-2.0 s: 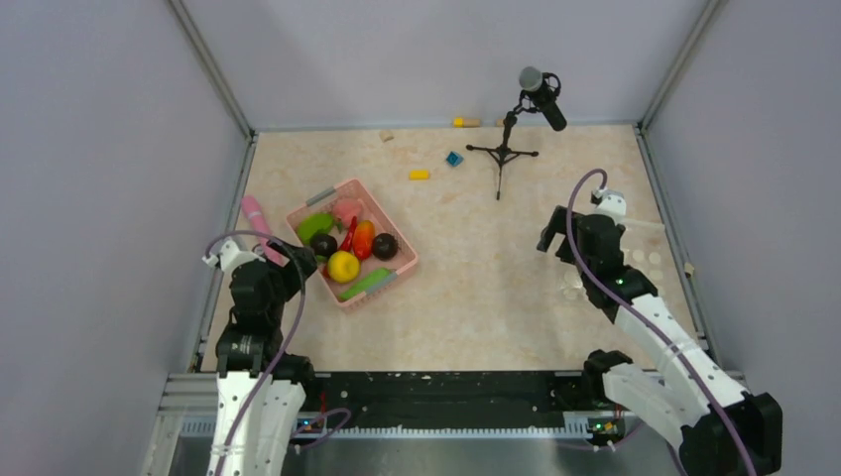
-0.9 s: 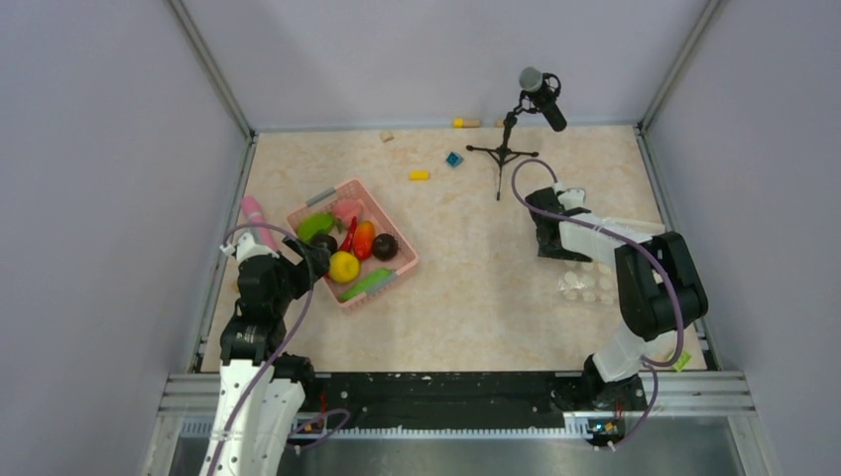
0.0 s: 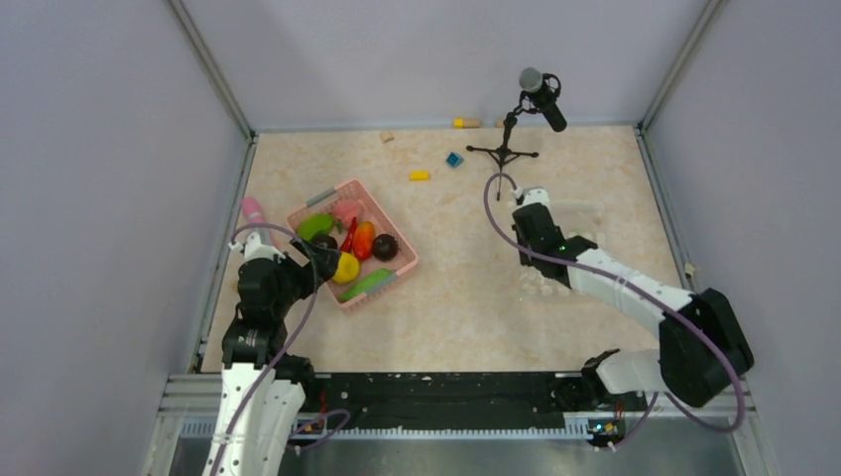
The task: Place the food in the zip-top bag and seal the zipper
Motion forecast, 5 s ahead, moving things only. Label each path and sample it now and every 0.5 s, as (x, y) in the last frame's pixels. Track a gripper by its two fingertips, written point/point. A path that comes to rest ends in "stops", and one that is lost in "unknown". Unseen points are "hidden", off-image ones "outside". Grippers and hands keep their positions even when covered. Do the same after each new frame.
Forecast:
clear zip-top bag: (562, 252) (495, 260) (472, 272) (469, 273) (469, 275) (465, 270) (442, 239) (437, 212) (463, 260) (471, 263) (481, 261)
robot's left gripper: (313, 271)/(338, 251) (358, 267)/(377, 253) (397, 272)/(419, 262) (394, 262)/(414, 246) (413, 265)/(432, 250) (434, 255)/(435, 254) (422, 214)/(422, 214) (443, 188)/(443, 188) (476, 235)/(476, 235) (482, 243)/(482, 243) (460, 218)/(460, 218)
robot's right gripper: (530, 249)/(531, 248) (478, 288)/(478, 287) (468, 310)/(468, 309) (467, 313)/(467, 313) (466, 315)/(466, 314) (466, 314)/(466, 314) (463, 308)/(479, 273) (479, 259)/(508, 247) (490, 257)/(517, 256) (496, 258)/(517, 262) (521, 259)/(521, 260)

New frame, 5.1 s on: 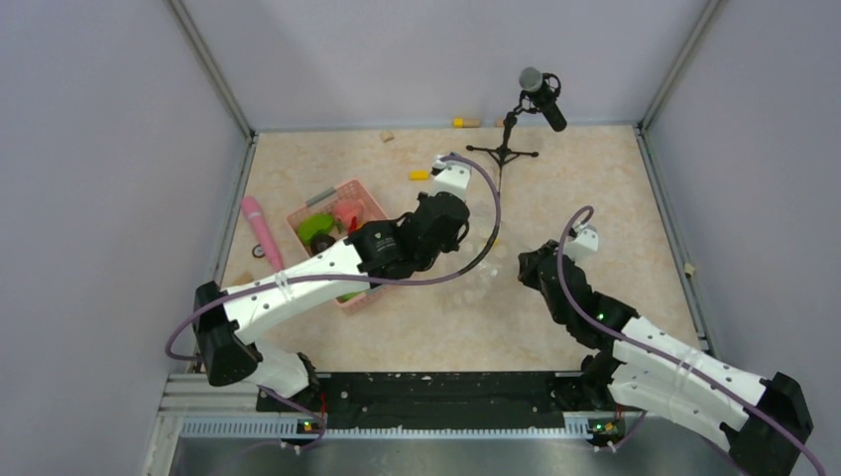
clear zip-top bag: (484, 260) (507, 209) (520, 226) (524, 272) (517, 275) (514, 275) (513, 275) (511, 275) (505, 277) stops
yellow-green lemon: hidden hidden hidden (343, 267) (343, 267) (343, 268) hidden hidden (424, 262) (458, 268) (495, 279)
robot's left gripper: (447, 218)/(447, 218) (430, 215)/(465, 226) (419, 233)/(457, 244) (364, 251)/(403, 244) (325, 268)/(358, 250) (327, 272)/(358, 254) (330, 278)/(357, 263) (334, 271)/(358, 258) (395, 257)/(414, 258) (458, 274)/(475, 286) (460, 272)/(485, 283)
robot's right gripper: (523, 254)/(523, 254) (519, 200)/(519, 200) (532, 217)/(533, 217) (523, 250)/(524, 250) (513, 253)/(513, 253) (508, 250)/(508, 251) (508, 251)/(509, 251) (507, 252)/(508, 252) (497, 258)/(498, 258) (485, 261)/(486, 261) (488, 258)/(489, 259)

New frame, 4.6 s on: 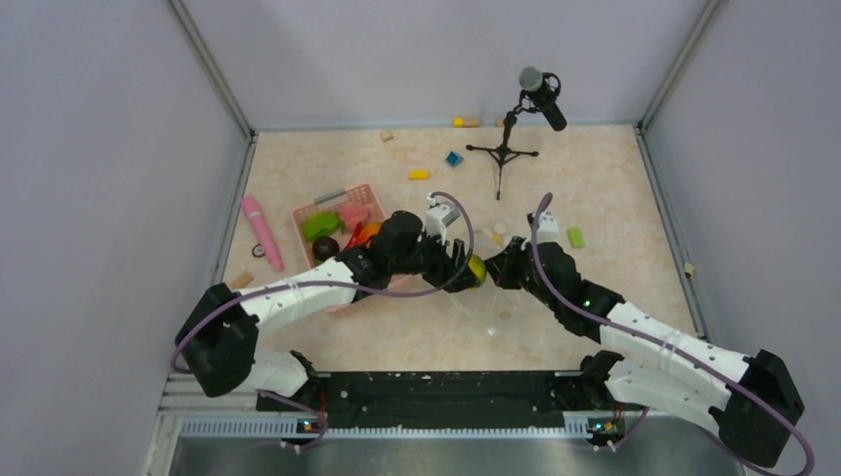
yellow-green lemon: (470, 271) (504, 282) (524, 289) stops
dark round plum: hidden hidden hidden (384, 256) (384, 256) (384, 256) (384, 256) (384, 256) (379, 247) (413, 260) (443, 272)
robot's left gripper: (461, 272)/(479, 282) (460, 273)/(487, 285) (445, 257)/(471, 272) (358, 250)/(394, 242) (348, 258)/(381, 246) (363, 258)/(395, 254) (371, 264)/(398, 261) (375, 264)/(397, 261) (373, 256)/(395, 253) (384, 247)/(402, 247) (438, 277)/(451, 289)

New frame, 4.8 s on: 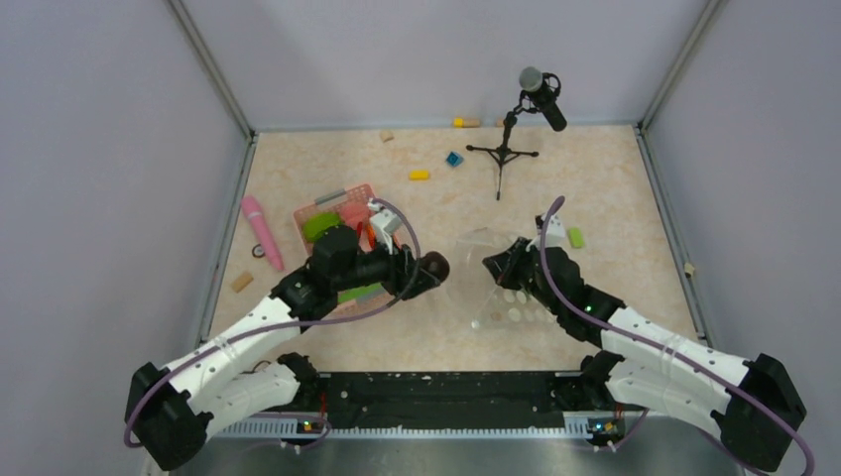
dark round plum: (434, 268) (458, 278) (482, 288) (493, 291) (498, 291) (503, 290) stops
dark round plum: hidden hidden (326, 249) hidden hidden hidden hidden hidden hidden hidden (395, 248)
robot's left gripper: (425, 269)/(439, 280) (453, 277)/(468, 289) (442, 265)/(469, 283) (368, 243)/(406, 237) (328, 251)/(361, 233) (318, 247)/(349, 230) (318, 252)/(348, 236) (323, 253)/(350, 238) (323, 251)/(345, 239) (328, 241)/(350, 227) (383, 244)/(402, 243)

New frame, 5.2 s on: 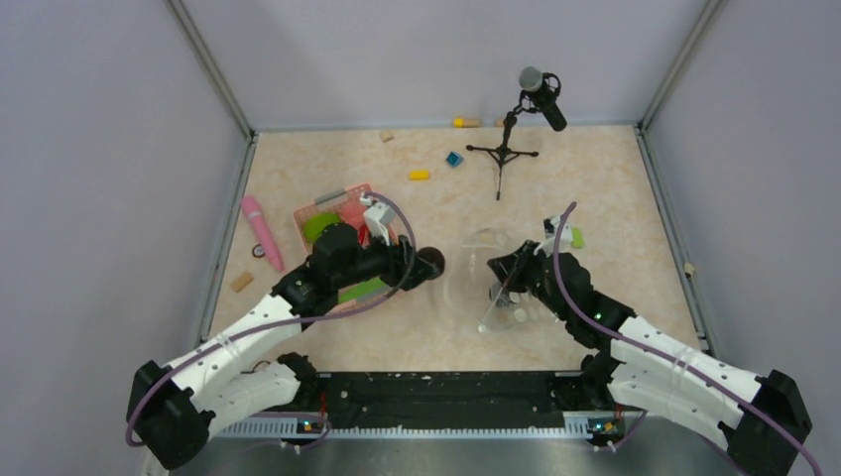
clear zip-top bag: (495, 280) (492, 278) (488, 277) (480, 274) stops
yellow-green lemon: (522, 285) hidden hidden (476, 283) stops
dark round plum: (503, 293) (485, 293) (487, 302) (490, 302) stops
dark round plum: (430, 263) (450, 263) (464, 278) (474, 289) (479, 293) stops
robot's left gripper: (420, 260)/(437, 268) (453, 272)/(470, 285) (441, 253)/(473, 269) (415, 244)/(450, 256) (350, 241)/(386, 230) (347, 254)/(374, 235) (357, 255)/(376, 238) (366, 247)/(382, 233) (369, 243)/(382, 232) (370, 243)/(381, 233) (352, 233)/(363, 223)

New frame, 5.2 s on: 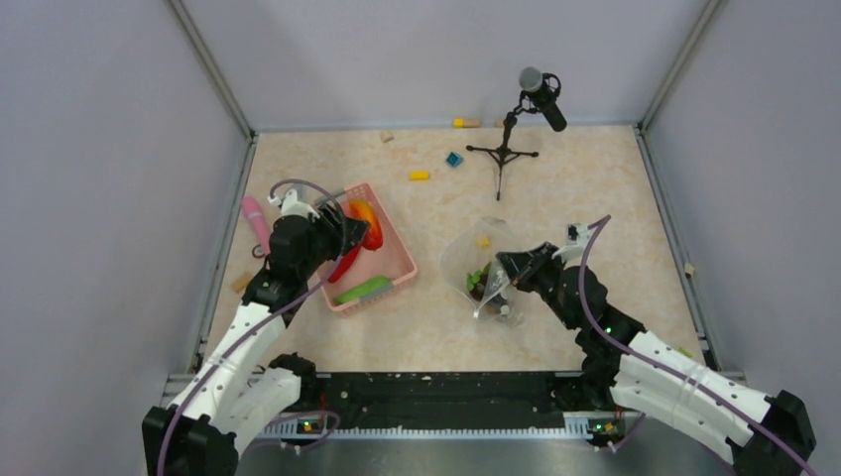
red-orange mango: (367, 225) (446, 254) (469, 258) (464, 253) (475, 255) (488, 254) (491, 254) (495, 253) stops
robot's left gripper: (356, 230)/(367, 223) (439, 255)/(448, 261) (454, 255)/(467, 261) (447, 249)/(468, 257) (430, 239)/(462, 252) (344, 231)/(380, 220) (324, 227)/(356, 213) (336, 214)/(366, 205) (342, 213)/(365, 207) (344, 218)/(367, 211) (337, 224)/(361, 215)
robot's right gripper: (498, 253)/(498, 253) (495, 255)/(495, 256) (493, 257)/(493, 257) (488, 240)/(489, 240) (484, 244)/(484, 244) (496, 242)/(496, 242) (500, 244)/(500, 244) (504, 242)/(504, 243) stops

